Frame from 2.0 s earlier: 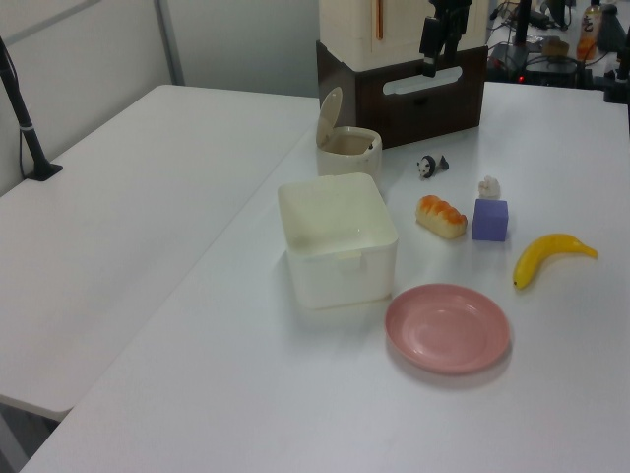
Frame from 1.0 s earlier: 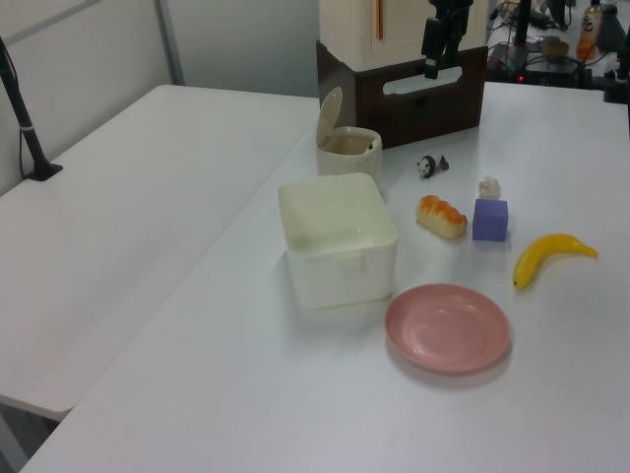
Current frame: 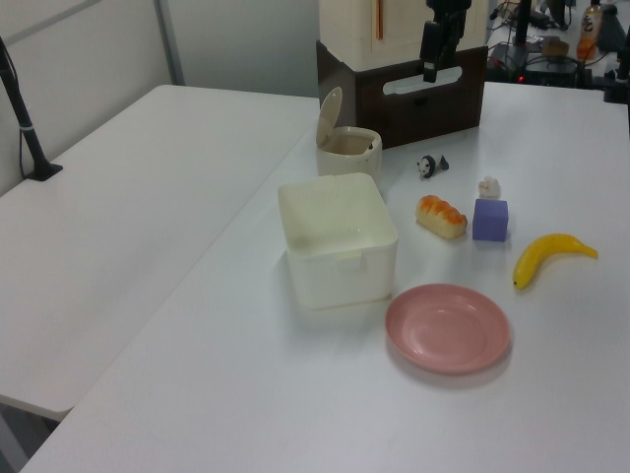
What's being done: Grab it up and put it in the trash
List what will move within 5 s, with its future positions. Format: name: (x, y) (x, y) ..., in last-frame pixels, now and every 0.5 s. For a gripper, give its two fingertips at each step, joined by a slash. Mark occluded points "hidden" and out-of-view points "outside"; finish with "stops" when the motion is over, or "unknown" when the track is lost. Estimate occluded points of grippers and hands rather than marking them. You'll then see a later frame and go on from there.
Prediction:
gripper: (446, 66)/(429, 81) (446, 67)/(429, 82) (445, 69)/(428, 85) (449, 80)/(432, 97) (450, 108)/(433, 125) (470, 125)/(456, 142) (477, 133)/(464, 151) (485, 158)/(474, 178) (494, 156)/(483, 176) (499, 158)/(487, 177) (498, 168)/(487, 186)

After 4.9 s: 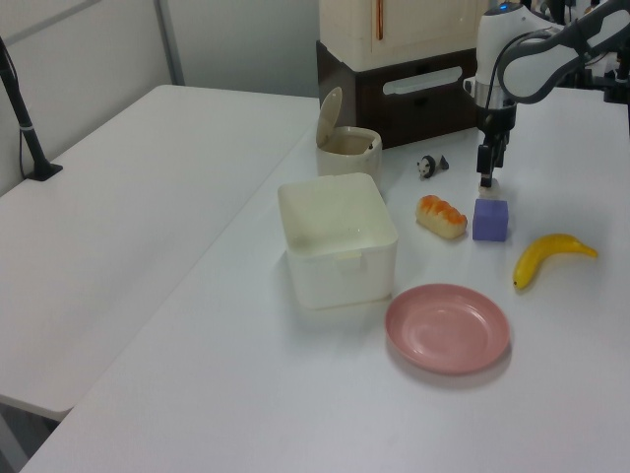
white crumpled paper ball: (489, 187) (489, 187) (489, 188) (488, 186) (480, 171) (454, 119) (431, 115) (415, 110) (406, 100) (383, 107) (366, 113)
gripper: (498, 167)/(487, 186) (498, 171)/(488, 188) (492, 180)/(483, 195) (487, 183)/(484, 188) (477, 170)/(475, 174) (450, 114)/(447, 116) (426, 113)/(424, 115) (410, 107)/(408, 109) (403, 97)/(401, 99) (383, 100)/(381, 101) (358, 108)/(356, 109)

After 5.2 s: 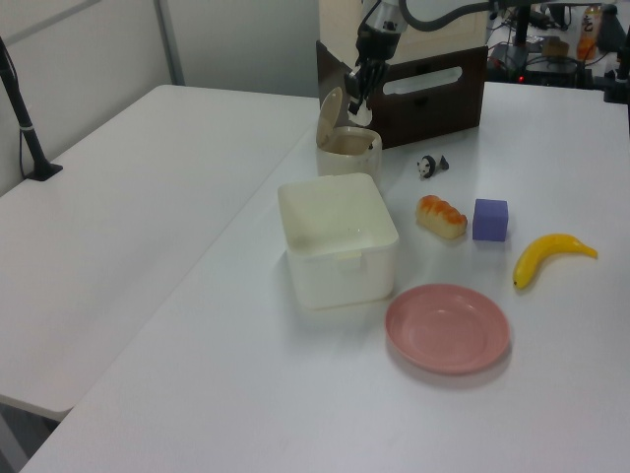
white crumpled paper ball: (360, 114) (350, 134) hidden hidden hidden hidden hidden hidden hidden hidden hidden
gripper: (357, 111)/(354, 112) (346, 130)/(344, 132) (352, 126)/(334, 134) (361, 105)/(338, 115) (379, 85)/(361, 95) (410, 67)/(392, 79) (431, 69)/(416, 82) (443, 64)/(428, 77) (447, 70)/(433, 83) stops

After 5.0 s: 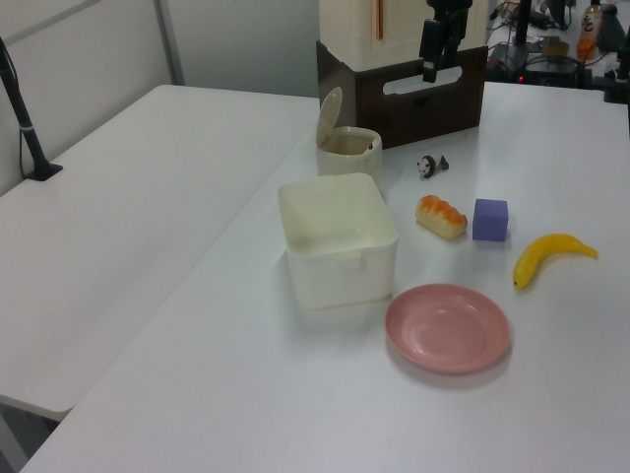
gripper: (447, 67)/(429, 81) (448, 65)/(429, 78) (448, 65)/(429, 78) (451, 63)/(431, 76) (460, 54)/(441, 68) (462, 55)/(444, 69) (463, 54)/(445, 68) (455, 53)/(437, 67) (454, 52)/(436, 67) (457, 46)/(439, 60) (457, 46)/(439, 60)

